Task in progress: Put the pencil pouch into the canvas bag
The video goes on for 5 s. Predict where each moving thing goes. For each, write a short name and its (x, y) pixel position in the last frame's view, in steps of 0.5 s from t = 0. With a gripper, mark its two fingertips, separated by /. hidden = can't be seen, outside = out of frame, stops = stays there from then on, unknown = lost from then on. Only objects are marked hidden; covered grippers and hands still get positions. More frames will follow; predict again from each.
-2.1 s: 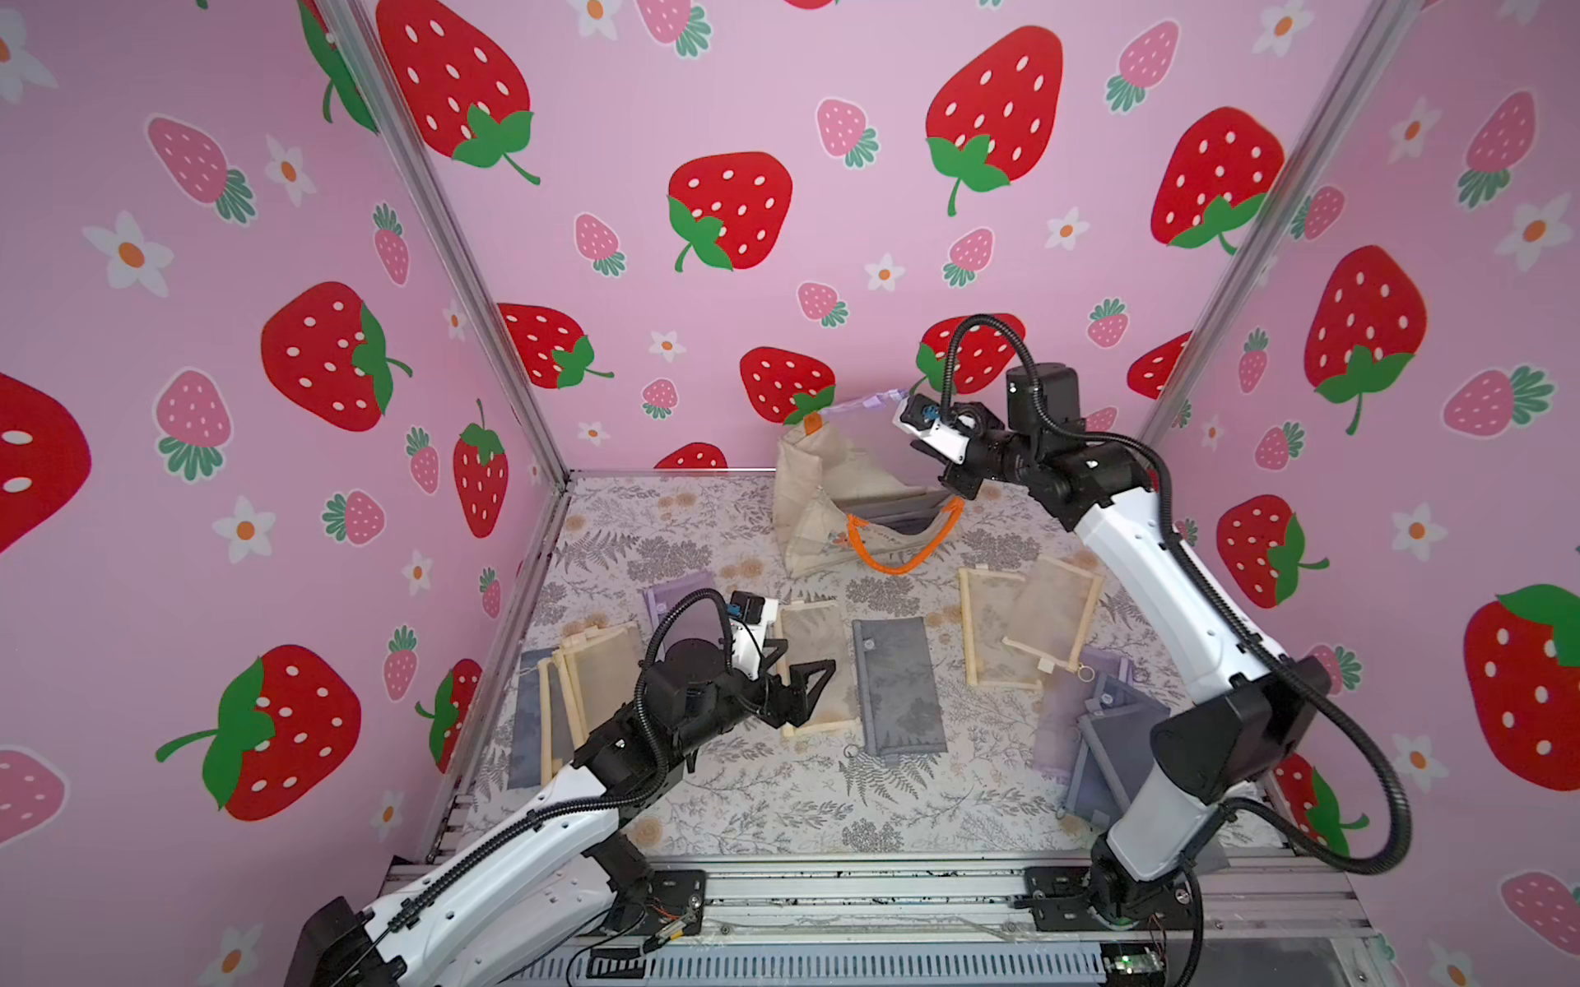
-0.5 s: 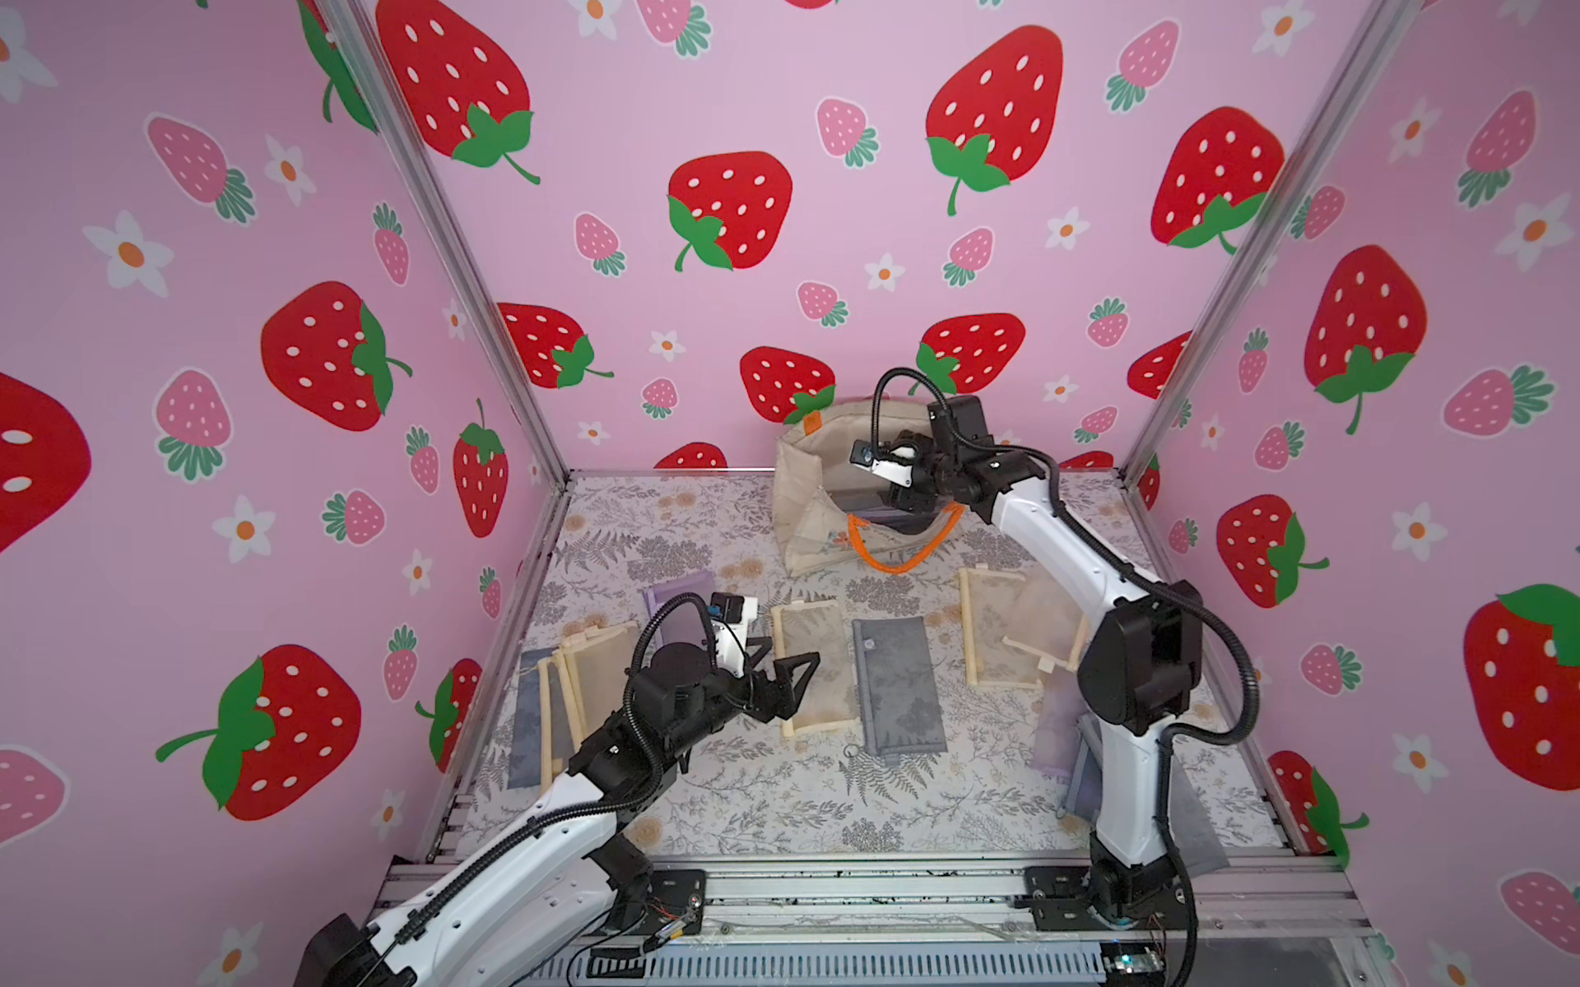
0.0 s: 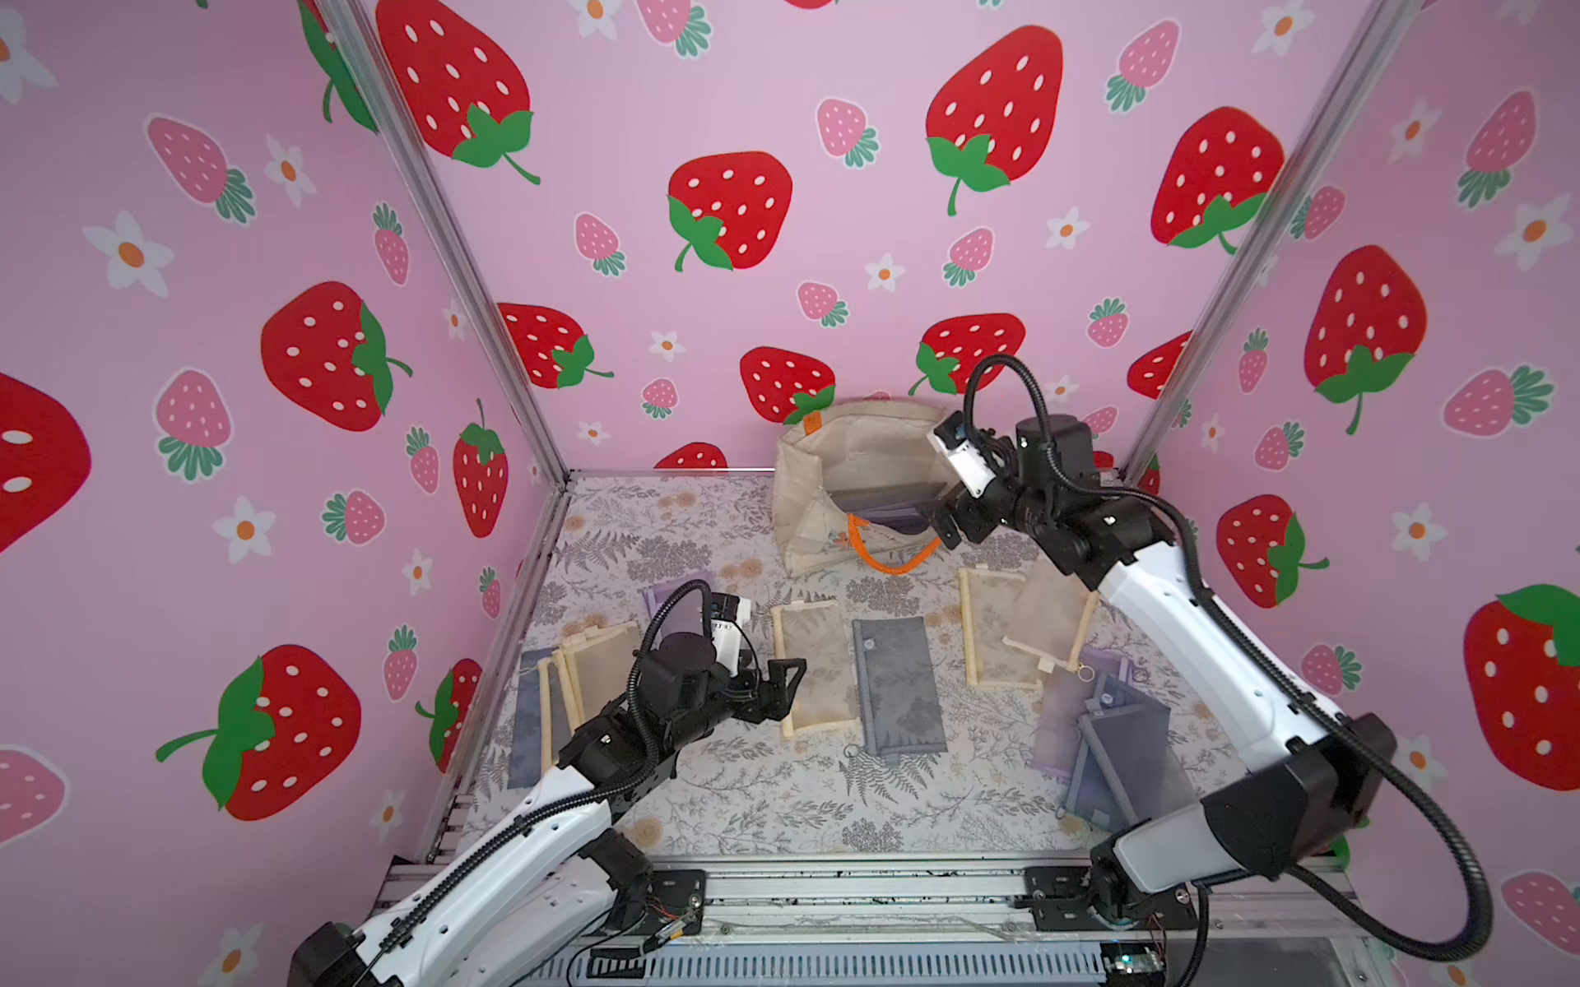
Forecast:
gray mesh pouch: (899, 686) (899, 686) (899, 686) (899, 686) (902, 685) (906, 684) (901, 680) (894, 665) (881, 653) stops
robot's left gripper: (752, 654)/(803, 664) (758, 673)/(808, 679) (794, 697)/(833, 699) (837, 686)/(864, 686) (858, 678)/(881, 677) (867, 677)/(880, 677) (869, 682)/(872, 682) (871, 665)/(871, 665) (857, 645)/(858, 645) stops
robot's right gripper: (917, 506)/(968, 460) (935, 654)/(986, 631) (926, 684)/(974, 676) (918, 679)/(961, 675) (915, 677)/(949, 674) (912, 678)/(937, 677) (909, 682)/(928, 680) (912, 673)/(944, 667) (920, 653)/(952, 643) (913, 642)/(935, 631) (897, 642)/(905, 632)

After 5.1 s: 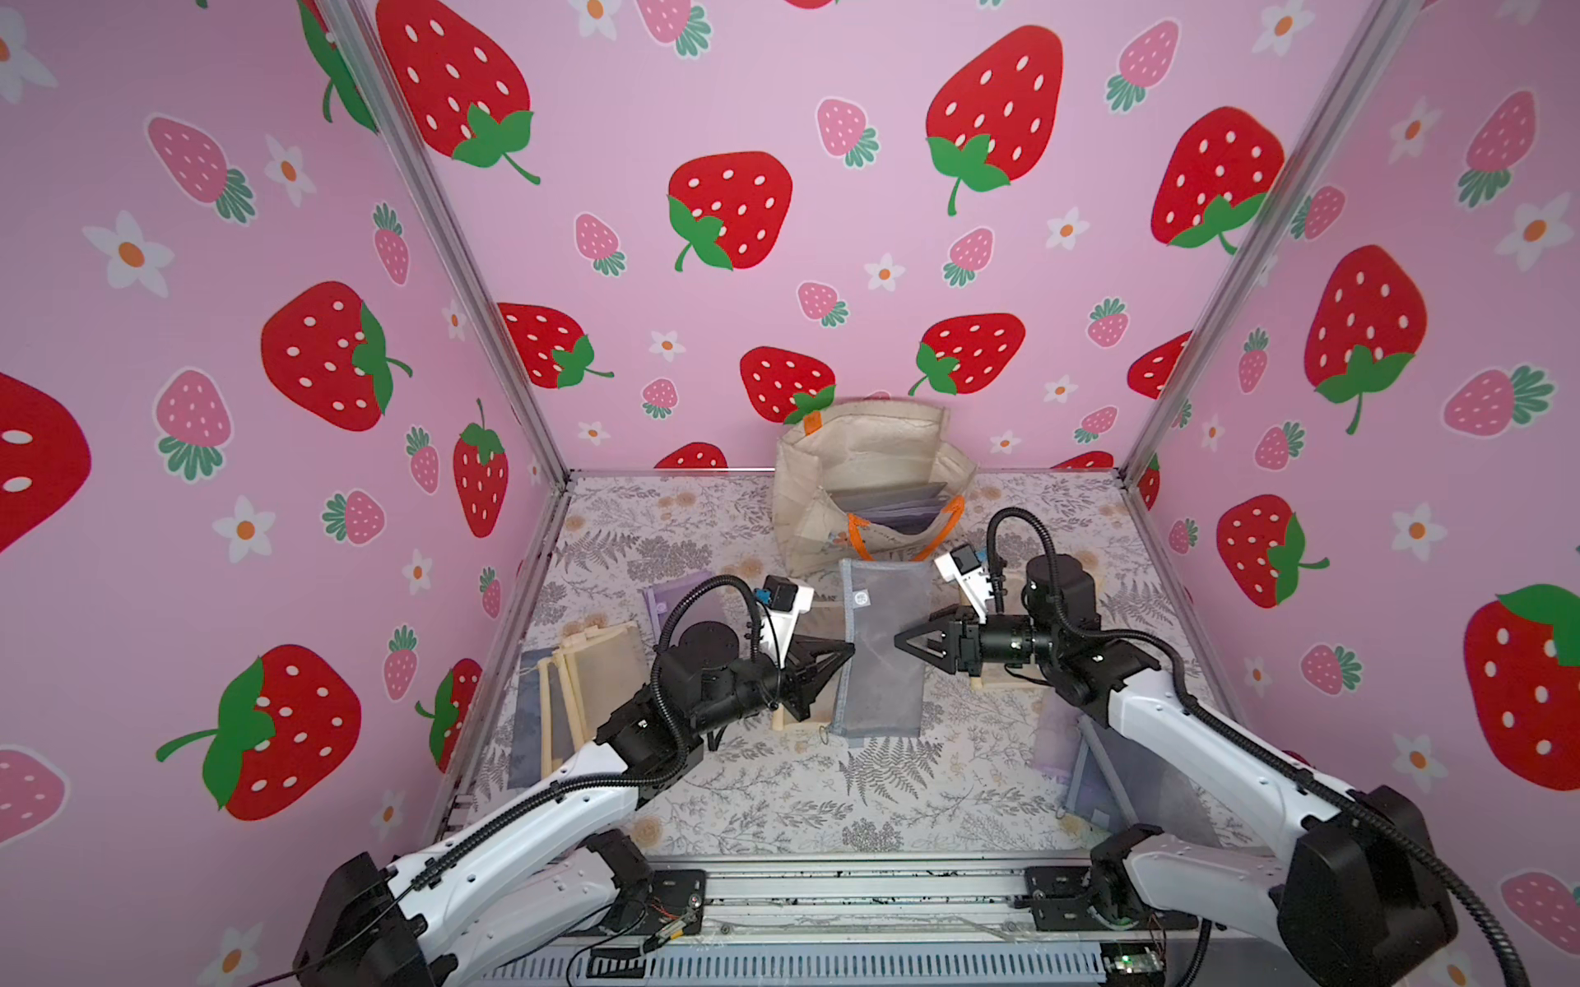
gray mesh pouch: (884, 649) (889, 646) (935, 524) (933, 419) (891, 456) (891, 484) (894, 499) stops
robot's left gripper: (852, 648)/(853, 649) (842, 645)/(853, 653) (788, 639)/(833, 651) (770, 654)/(814, 659) (768, 657)/(811, 660) (764, 650)/(807, 653) (759, 649)/(803, 652) (749, 664)/(795, 664) (752, 676)/(799, 672) (769, 677)/(806, 672) (804, 669)/(821, 666)
robot's right gripper: (896, 640)/(902, 632) (903, 636)/(904, 635) (954, 516)/(956, 514) (946, 421)/(948, 418) (901, 444)/(902, 441) (892, 465)/(894, 459) (876, 482)/(886, 455) (895, 506)/(936, 464) (907, 677)/(952, 657) (885, 669)/(928, 660) (865, 653)/(901, 647)

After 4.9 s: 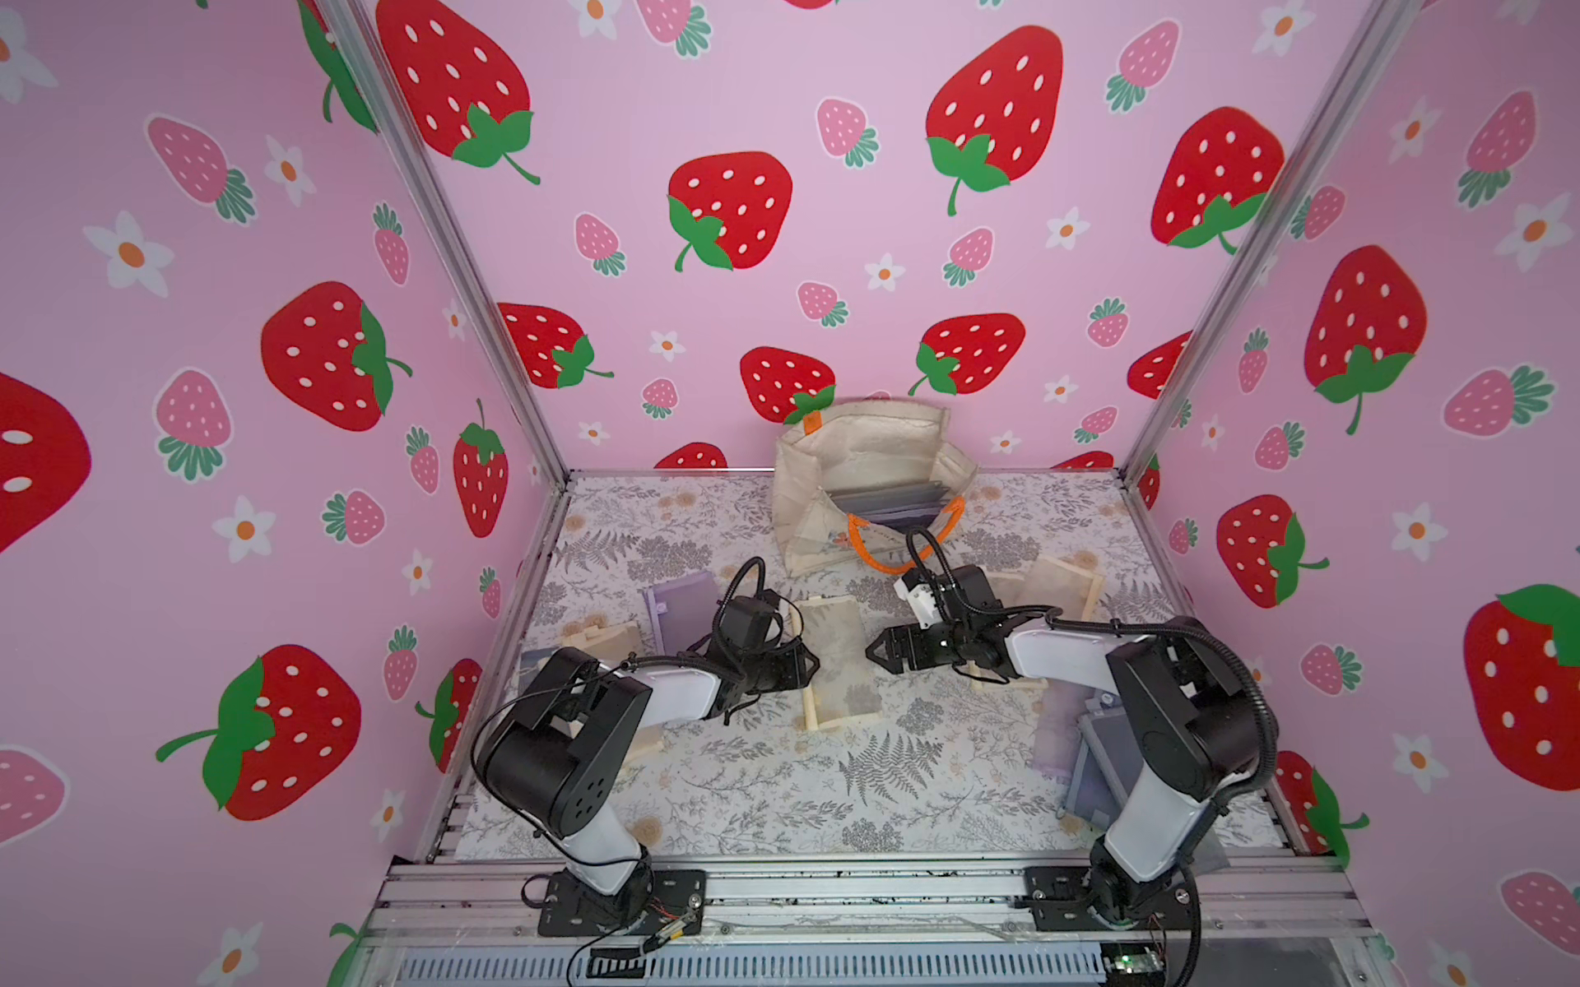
beige mesh pouch: (837, 664) (857, 659) (857, 662) (857, 666) (857, 663) (855, 665) (852, 660) (852, 659) (854, 667) (861, 628) (870, 575)
robot's left gripper: (799, 668)/(819, 665) (823, 675)/(824, 675) (825, 676)/(825, 676) (824, 677)/(825, 677) (822, 680)/(823, 680) (822, 681)/(823, 681) (821, 682)/(822, 682) (821, 683)/(821, 683) (814, 693)/(815, 693) (781, 686)/(815, 686) (752, 688)/(794, 689)
robot's right gripper: (867, 654)/(904, 648) (857, 651)/(890, 647) (847, 658)/(874, 656) (856, 670)/(885, 668) (854, 664)/(881, 661) (858, 656)/(885, 652) (858, 653)/(874, 651) (859, 657)/(874, 655) (864, 653)/(866, 653) (870, 634)/(872, 632) (887, 584)/(888, 581)

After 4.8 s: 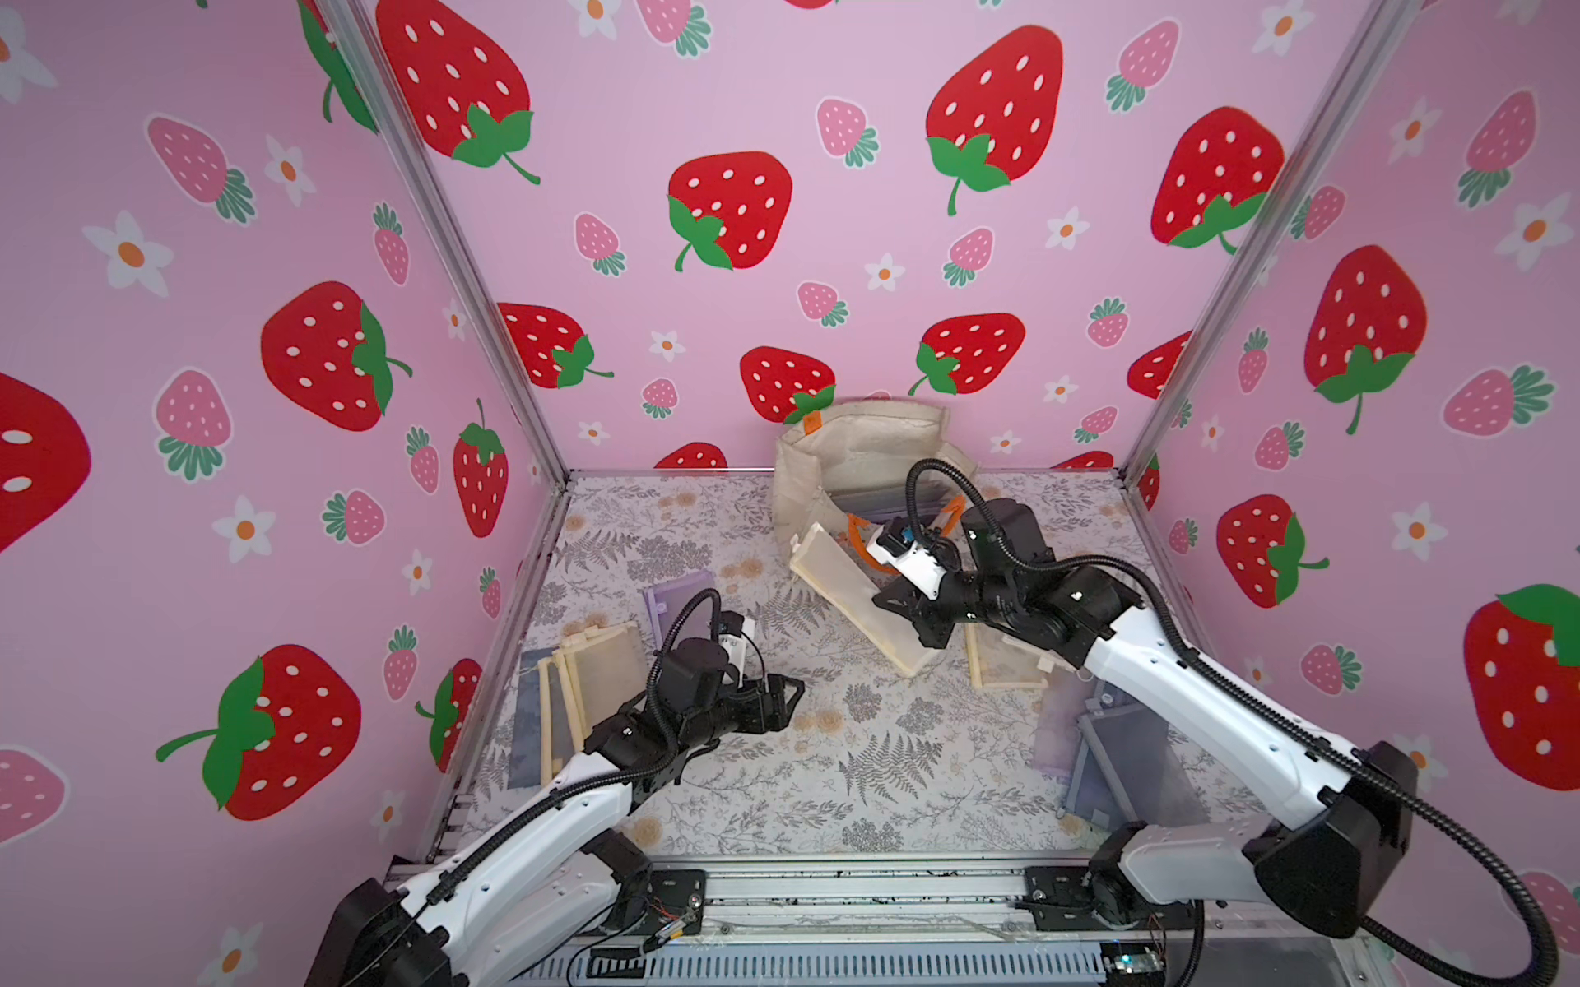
beige mesh pouch: (866, 600) (876, 538) (886, 476) (879, 464) (890, 457) (886, 474) (882, 482) stops
robot's left gripper: (760, 686)/(802, 687) (749, 691)/(792, 691) (752, 695)/(794, 694) (751, 690)/(792, 687) (752, 687)/(793, 684) (753, 684)/(793, 680) (751, 683)/(790, 678) (745, 678)/(785, 673) stops
robot's right gripper: (876, 601)/(878, 598) (889, 538)/(891, 534) (915, 475)/(916, 472) (912, 453)/(913, 450) (910, 445)/(911, 442) (895, 465)/(896, 462) (885, 473)/(884, 466) (884, 470)/(890, 447) (888, 456)/(895, 447) (898, 489)/(900, 487) (901, 489)/(926, 469)

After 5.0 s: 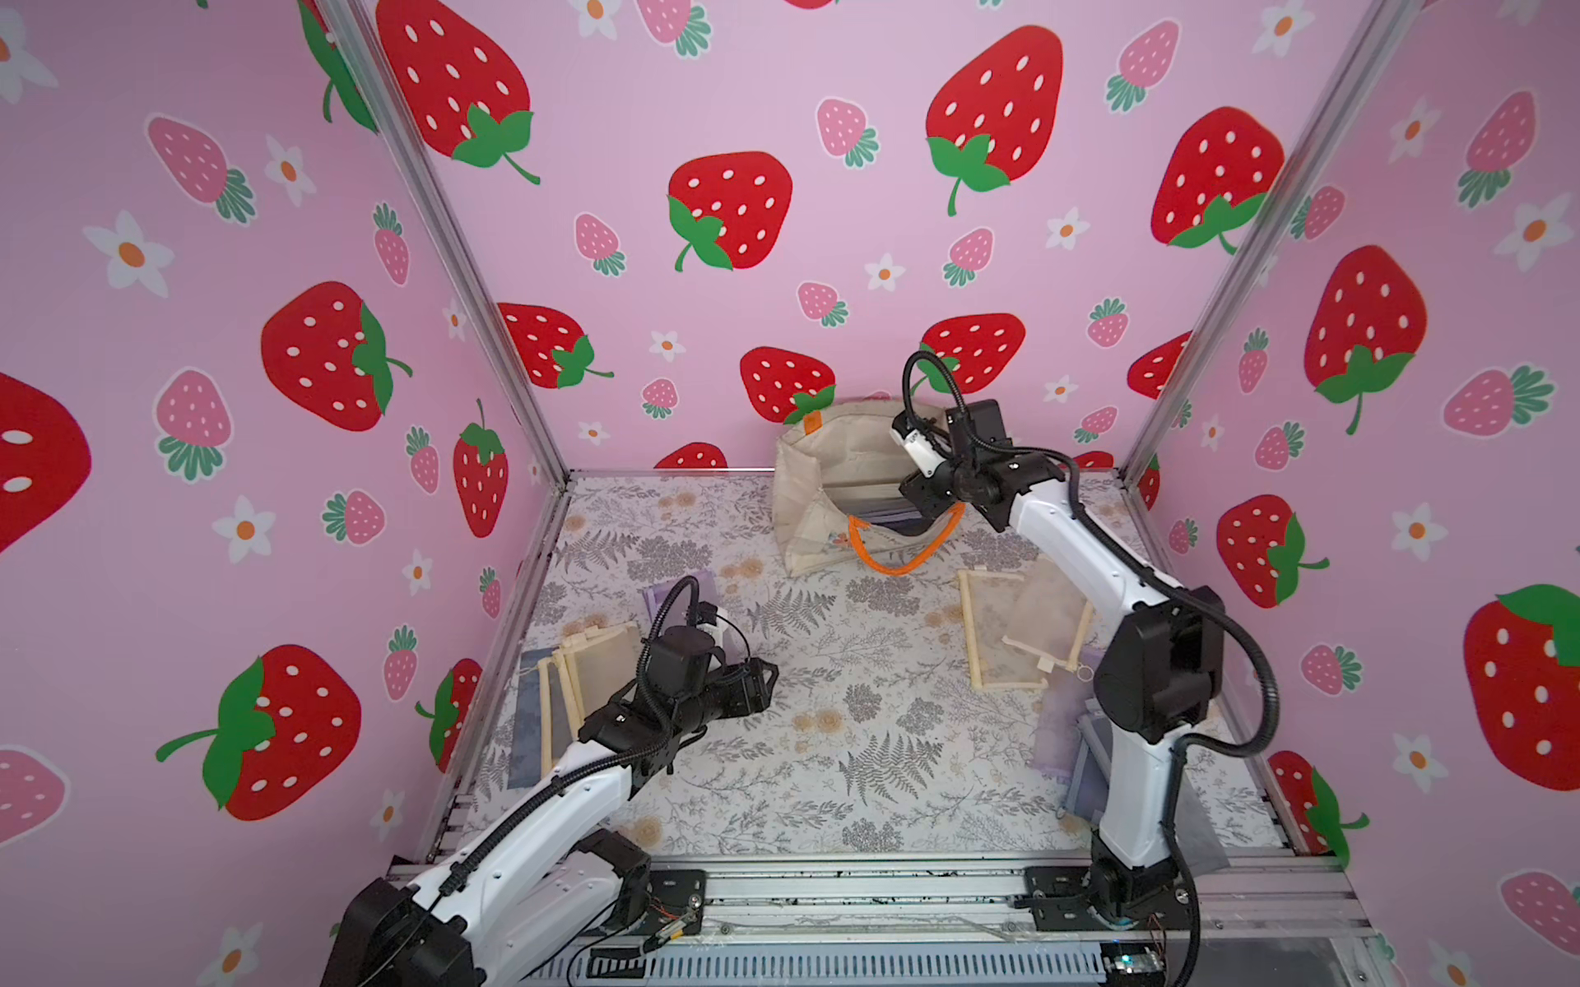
purple mesh pouch: (689, 629) (692, 637) (702, 644) (745, 665) (804, 695) (810, 696) (815, 697) (818, 702) (813, 701) (815, 688) (830, 680)
purple mesh pouch: (689, 637) (690, 643) (699, 648) (743, 670) (803, 702) stops
robot's left gripper: (735, 676)/(775, 670) (669, 644)/(709, 624) (690, 666)/(724, 653) (764, 691)/(798, 685) (799, 707)/(835, 708) (740, 703)/(765, 697) (764, 700)/(779, 696) (781, 703)/(782, 703) (777, 688)/(778, 688) (780, 658)/(781, 658) (802, 651)/(804, 651)
robot's right gripper: (901, 490)/(926, 469) (896, 538)/(939, 508) (907, 619)/(949, 593) (924, 662)/(966, 638) (907, 695)/(944, 681) (861, 689)/(893, 677) (836, 687)/(859, 678) (828, 695)/(845, 688) (834, 688)/(860, 674) (849, 666)/(875, 648) (850, 656)/(869, 638)

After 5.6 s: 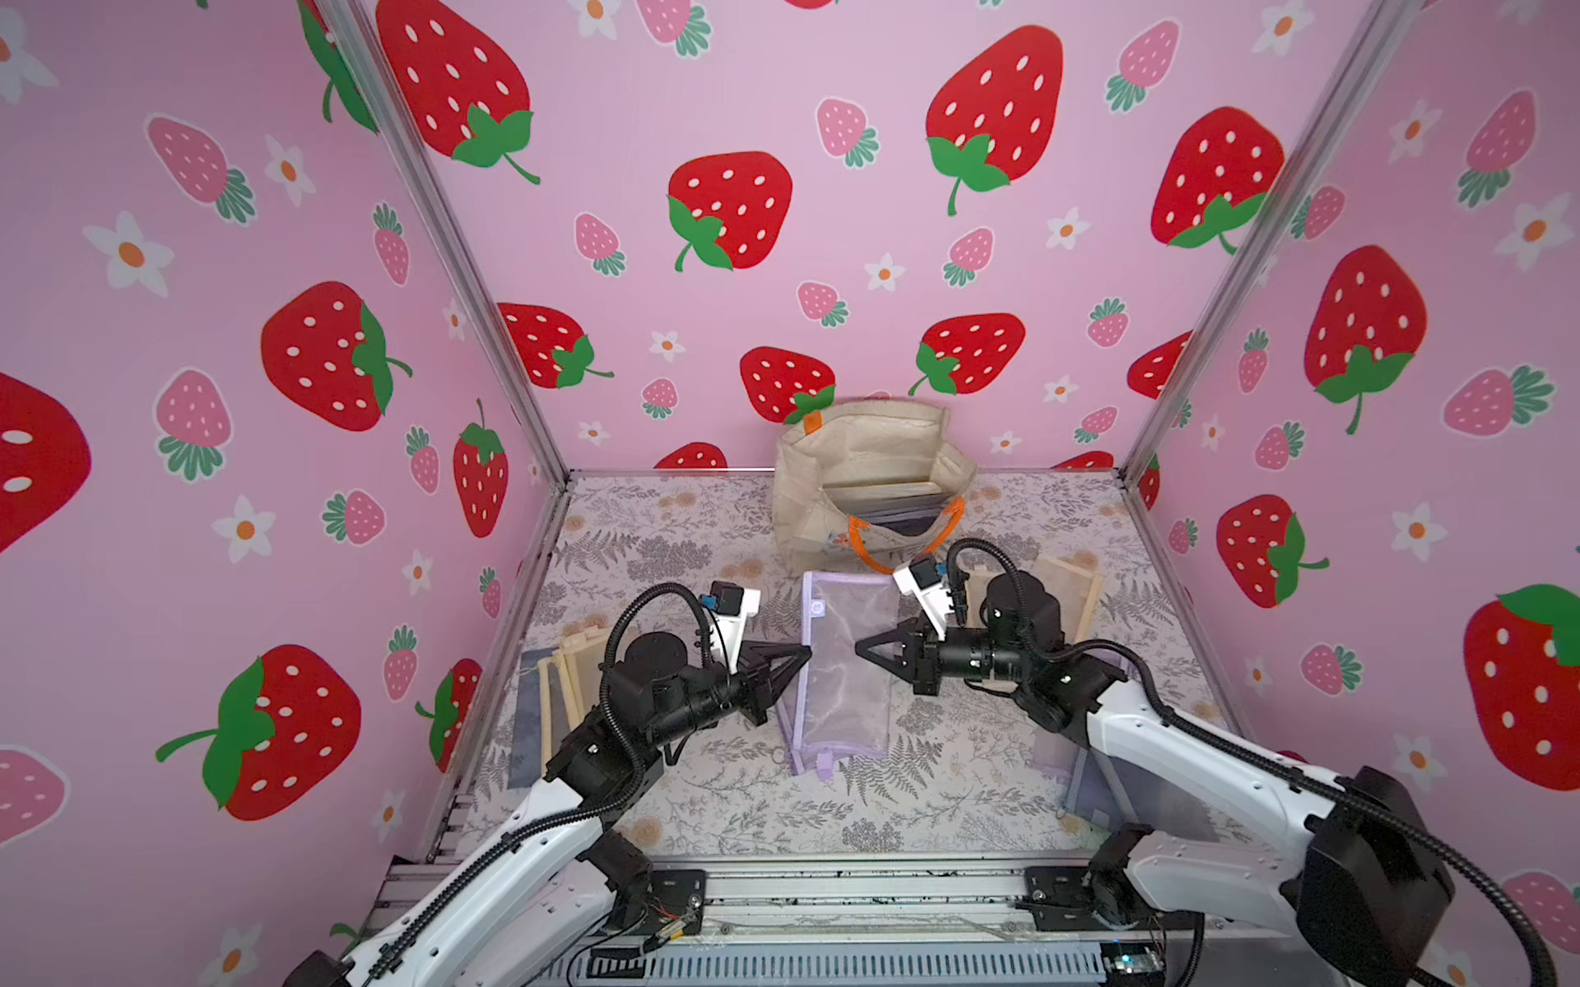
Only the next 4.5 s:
purple mesh pouch: (847, 671) (861, 590) (875, 510) (884, 466) (885, 476) (886, 487) stops
robot's left gripper: (807, 649)/(809, 651) (765, 648)/(808, 656) (757, 662)/(800, 665) (756, 666)/(797, 665) (758, 660)/(798, 660) (754, 657)/(793, 657) (743, 683)/(785, 677) (745, 695)/(780, 686) (756, 687)/(781, 678) (780, 682)/(789, 678)
robot's right gripper: (857, 646)/(858, 645) (910, 509)/(913, 506) (890, 441)/(891, 438) (885, 433)/(887, 430) (886, 450)/(887, 447) (868, 488)/(878, 461) (892, 536)/(928, 504) (859, 693)/(894, 668) (839, 694)/(871, 676) (821, 686)/(850, 673)

